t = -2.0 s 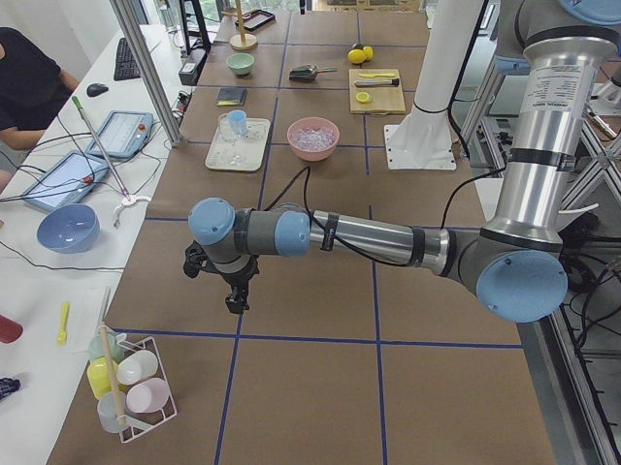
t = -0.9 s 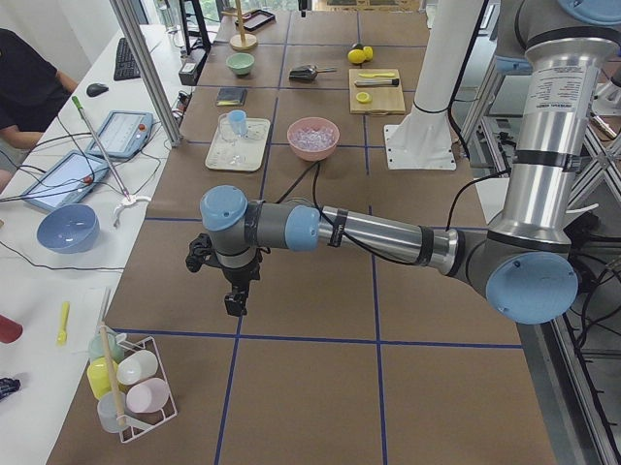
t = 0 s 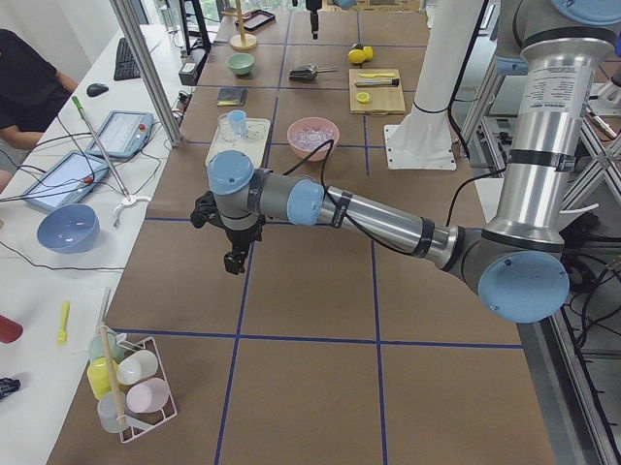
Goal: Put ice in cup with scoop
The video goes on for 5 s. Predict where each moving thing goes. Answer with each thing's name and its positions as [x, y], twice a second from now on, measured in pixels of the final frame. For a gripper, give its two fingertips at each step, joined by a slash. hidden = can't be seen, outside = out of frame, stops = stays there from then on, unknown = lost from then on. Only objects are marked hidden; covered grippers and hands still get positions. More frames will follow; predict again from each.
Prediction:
metal scoop: [308, 73] [308, 73] [308, 73] [308, 73] [308, 73] [308, 72] [308, 72] [304, 64] [302, 61] [303, 67] [309, 76]
robot's left gripper: [241, 270]/[257, 241] [240, 260]/[259, 234] [238, 259]/[258, 234] [237, 258]/[258, 232] [238, 258]/[258, 232] [237, 258]/[258, 233] [237, 257]/[257, 232] [236, 250]/[257, 226] [250, 213]/[273, 195] [268, 175]/[292, 163] [274, 159]/[299, 153]
robot's right gripper: [317, 39]/[315, 33] [323, 59]/[323, 51] [327, 70]/[327, 61] [330, 77]/[331, 66] [331, 78]/[332, 68] [331, 79]/[331, 73] [331, 75]/[331, 73] [330, 64]/[329, 62] [326, 59]/[324, 57] [329, 66]/[327, 65] [331, 74]/[328, 73]

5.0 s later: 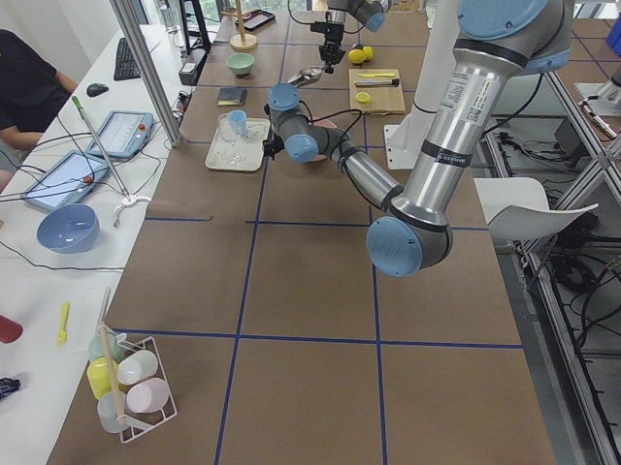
metal scoop: [309, 76] [313, 85] [317, 92] [321, 97] [325, 101] [324, 103] [323, 105] [321, 107] [322, 110] [322, 113] [322, 116]
robot's left gripper: [274, 159]/[299, 153] [274, 164]/[299, 161] [280, 166]/[304, 164] [291, 169]/[314, 168] [299, 168]/[321, 167] [301, 167]/[324, 165] stops
robot's right gripper: [331, 74]/[328, 73] [334, 82]/[330, 81] [341, 82]/[338, 80] [345, 78]/[341, 76] [344, 79]/[339, 77] [341, 77]/[337, 75] [339, 76]/[334, 75] [335, 78]/[330, 76] [333, 79]/[329, 78] [336, 85]/[331, 84] [335, 93]/[331, 91]

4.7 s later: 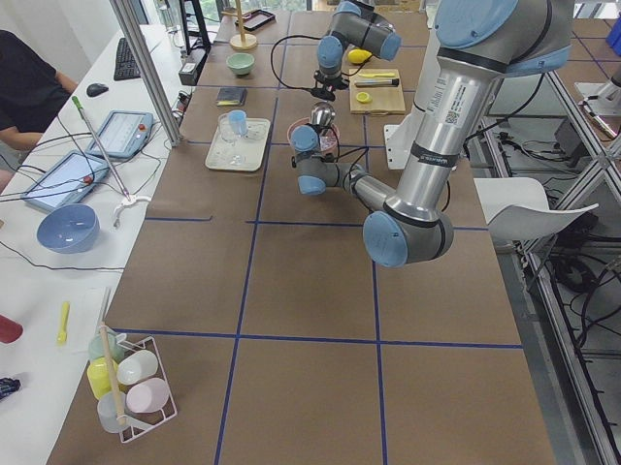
metal scoop: [322, 114] [322, 117] [321, 119] [319, 119] [317, 118] [315, 117] [315, 113] [314, 110] [312, 106] [304, 101] [289, 94]
robot's right gripper: [336, 89]/[331, 87] [334, 95]/[330, 93] [332, 98]/[327, 96] [328, 100]/[323, 99] [326, 99]/[321, 98] [326, 101]/[322, 100] [328, 97]/[323, 97] [328, 96]/[324, 96] [326, 94]/[321, 94] [321, 89]/[316, 88] [314, 85]/[310, 84]

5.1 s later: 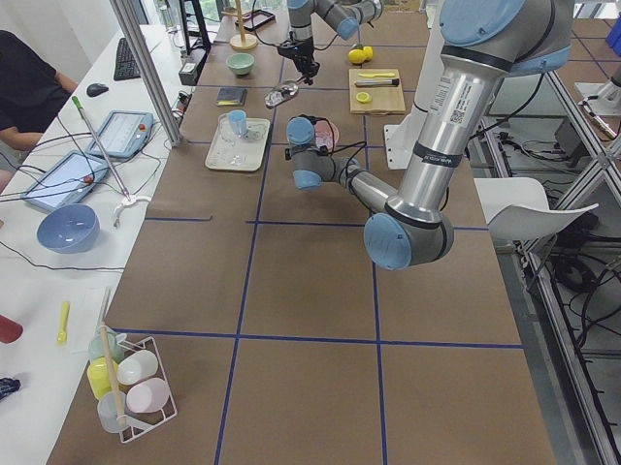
metal scoop: [284, 92] [262, 91] [253, 93] [249, 93] [248, 94] [247, 93] [247, 92] [247, 90] [249, 84] [253, 77] [268, 63]
robot's left gripper: [296, 159]/[320, 158] [296, 159]/[319, 158] [296, 159]/[320, 158] [297, 160]/[320, 158] [297, 160]/[320, 159] [297, 160]/[320, 159] [297, 160]/[320, 159] [297, 160]/[320, 159] [296, 162]/[319, 160] [282, 174]/[306, 171] [261, 206]/[286, 201]
robot's right gripper: [311, 85]/[308, 83] [293, 85]/[291, 83] [282, 87]/[280, 85] [283, 86]/[281, 84] [280, 84]/[278, 82] [277, 82]/[275, 80] [277, 76]/[275, 74] [275, 71]/[272, 69] [277, 69]/[274, 67] [284, 67]/[282, 64] [299, 57]/[298, 55]

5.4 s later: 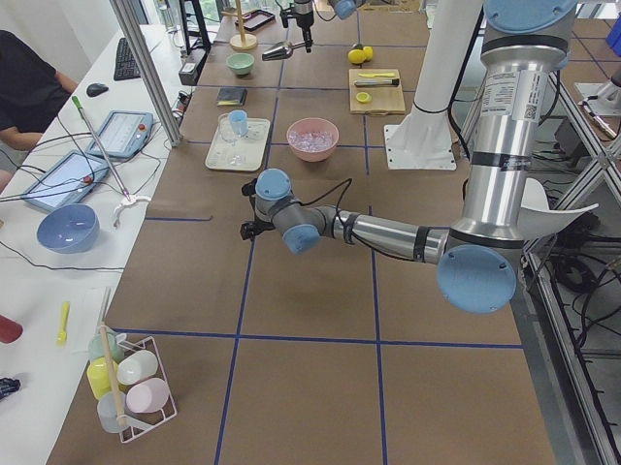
metal scoop: [281, 51] [290, 50] [297, 58] [303, 65] [306, 69] stops
robot's left gripper: [252, 238]/[278, 229] [242, 259]/[267, 244] [238, 278]/[261, 258] [236, 280]/[258, 259] [236, 279]/[258, 258] [236, 278]/[258, 257] [238, 275]/[260, 254] [234, 285]/[255, 262] [232, 302]/[251, 275] [246, 322]/[261, 290] [267, 335]/[280, 302]
robot's right gripper: [310, 52]/[310, 49] [318, 54]/[318, 51] [324, 65]/[324, 63] [330, 71]/[330, 68] [334, 75]/[334, 72] [335, 75]/[335, 73] [334, 77]/[335, 69] [330, 73]/[331, 63] [319, 52]/[319, 43] [312, 30]/[312, 22] [309, 15]/[308, 6]

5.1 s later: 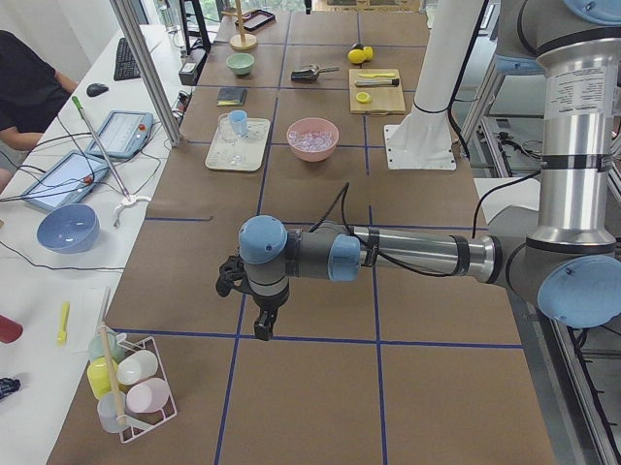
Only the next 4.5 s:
robot's left gripper: [269, 334]/[281, 300] [277, 334]/[287, 300] [276, 334]/[287, 300] [266, 326]/[278, 293] [268, 331]/[279, 297] [277, 331]/[286, 297] [280, 328]/[288, 294] [275, 324]/[284, 290] [273, 319]/[283, 286] [265, 315]/[275, 283]

